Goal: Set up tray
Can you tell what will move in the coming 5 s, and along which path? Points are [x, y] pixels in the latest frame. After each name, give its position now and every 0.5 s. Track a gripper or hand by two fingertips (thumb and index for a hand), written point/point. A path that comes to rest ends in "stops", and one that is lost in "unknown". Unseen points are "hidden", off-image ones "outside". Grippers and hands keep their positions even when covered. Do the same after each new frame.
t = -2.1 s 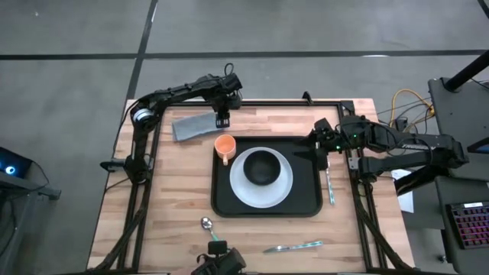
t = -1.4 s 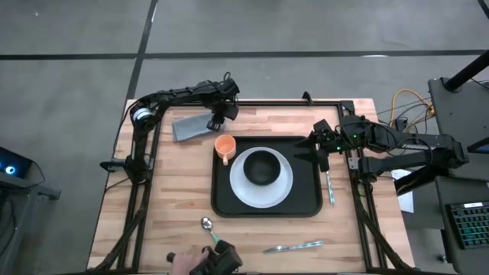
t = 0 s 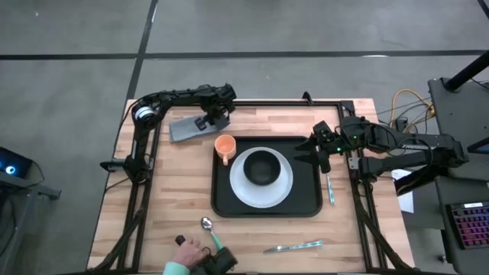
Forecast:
gray folded napkin: [196, 127] [199, 125] [213, 121] [237, 115] [242, 118] [247, 118] [249, 123] [249, 126] [252, 127] [279, 134] [304, 160]
human hand on the left: [207, 253]/[192, 238] [202, 253]/[185, 241] [201, 260]/[189, 251] outside outside outside outside outside outside outside outside
robot's left gripper: [215, 125]/[214, 125] [215, 114]/[215, 114] [218, 109]/[218, 109] [234, 91]/[234, 91] [236, 99]/[236, 99] [239, 99]/[239, 99] [243, 105]/[243, 105] [243, 106]/[243, 106] [244, 106]/[244, 106] [241, 101]/[241, 101] [235, 90]/[235, 93]
robot's right gripper: [294, 158]/[294, 150] [294, 156]/[293, 148] [295, 144]/[295, 135] [290, 123]/[295, 112] [258, 112]/[264, 100] [246, 111]/[251, 100] [245, 107]/[251, 97] [244, 110]/[247, 105] [252, 108]/[252, 108] [289, 105]/[289, 105] [307, 152]/[307, 151]

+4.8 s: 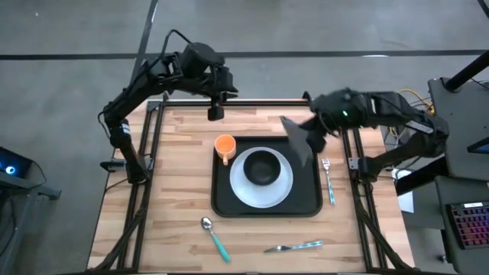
gray folded napkin: [299, 140] [313, 191] [306, 194] [301, 194] [303, 185] [304, 180] stops
robot's left gripper: [236, 92]/[236, 94] [233, 91]/[233, 94] [218, 87]/[218, 90] [206, 95]/[206, 98] [203, 101]/[203, 103] [200, 105]/[200, 108] stops
robot's right gripper: [301, 127]/[301, 127] [312, 176]/[312, 176] [307, 190]/[307, 190] [311, 174]/[311, 174] [308, 163]/[308, 163] [304, 159]/[304, 159] [303, 156]/[303, 156] [304, 154]/[305, 152] [300, 161]/[302, 157] [308, 195]/[310, 192] [303, 197]/[305, 195]

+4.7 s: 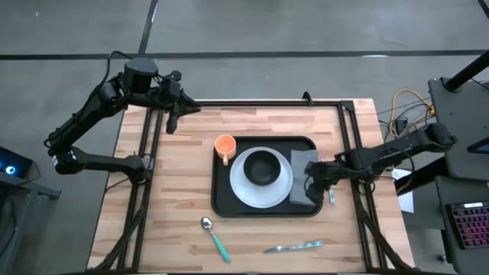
robot's right gripper: [306, 196]/[308, 192] [301, 197]/[302, 196] [302, 199]/[302, 199] [298, 201]/[298, 201] [296, 166]/[296, 166] [293, 155]/[294, 155] [295, 159]/[295, 159] [288, 162]/[288, 162] [297, 149]/[297, 149] [318, 158]/[322, 156] [322, 178]/[329, 177]

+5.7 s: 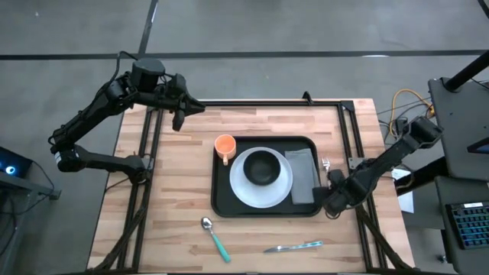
fork with teal handle: [329, 181] [331, 181] [334, 180] [334, 181] [333, 181] [330, 174] [308, 141] [266, 121] [219, 121] [199, 126] [198, 122]
robot's left gripper: [206, 107]/[206, 109] [205, 104]/[205, 106] [205, 104]/[206, 106] [205, 104]/[205, 106] [205, 104]/[206, 106] [206, 104]/[206, 107] [213, 113]/[212, 115] [220, 108]/[219, 111] [218, 115]/[216, 117] [205, 123]/[199, 129] [207, 129]/[200, 135]
robot's right gripper: [325, 196]/[331, 195] [325, 199]/[331, 198] [335, 194]/[342, 193] [335, 200]/[342, 199] [334, 201]/[339, 201] [334, 201]/[336, 201] [310, 166]/[311, 166] [270, 138]/[270, 137] [227, 146]/[227, 145] [210, 149]/[209, 147] [207, 142]/[206, 140]

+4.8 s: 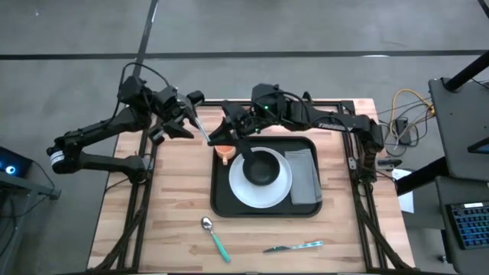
fork with teal handle: [198, 121] [198, 122] [196, 125] [199, 116] [208, 101] [219, 91] [225, 86] [228, 87] [231, 87] [234, 87] [252, 92]
robot's left gripper: [202, 129]/[195, 135] [207, 132]/[200, 138] [208, 139]/[203, 142] [207, 138]/[207, 139] [228, 108]/[228, 109] [228, 93]/[228, 93] [232, 92]/[232, 92] [235, 92]/[236, 93] [235, 91]/[235, 92] [234, 90]/[236, 93] [221, 82]/[227, 92]
robot's right gripper: [208, 143]/[208, 141] [206, 141]/[205, 140] [204, 144]/[204, 142] [210, 146]/[207, 141] [232, 102]/[240, 90] [226, 90]/[236, 82] [225, 84]/[234, 77] [227, 89]/[236, 82] [230, 88]/[233, 85] [232, 86]/[232, 86] [250, 89]/[251, 89]

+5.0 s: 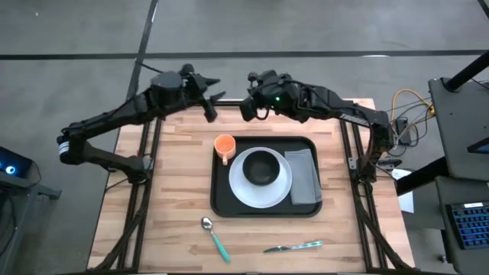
fork with teal handle: [252, 92] [278, 142] [280, 167] [286, 171] [292, 175] [296, 177] stops
robot's left gripper: [221, 82]/[227, 92] [203, 83]/[208, 94] [187, 81]/[193, 93] [187, 84]/[192, 95] [187, 84]/[192, 95] [187, 84]/[192, 95] [187, 83]/[192, 95] [185, 82]/[191, 93] [190, 83]/[196, 95] stops
robot's right gripper: [250, 89]/[251, 89] [276, 138]/[276, 138] [276, 163]/[277, 163] [294, 180]/[294, 180] [296, 175]/[296, 175] [293, 177]/[293, 177] [292, 177]/[295, 176] [297, 196]/[301, 194] [307, 239]/[308, 231] [299, 256]/[298, 246] [302, 253]/[302, 252]

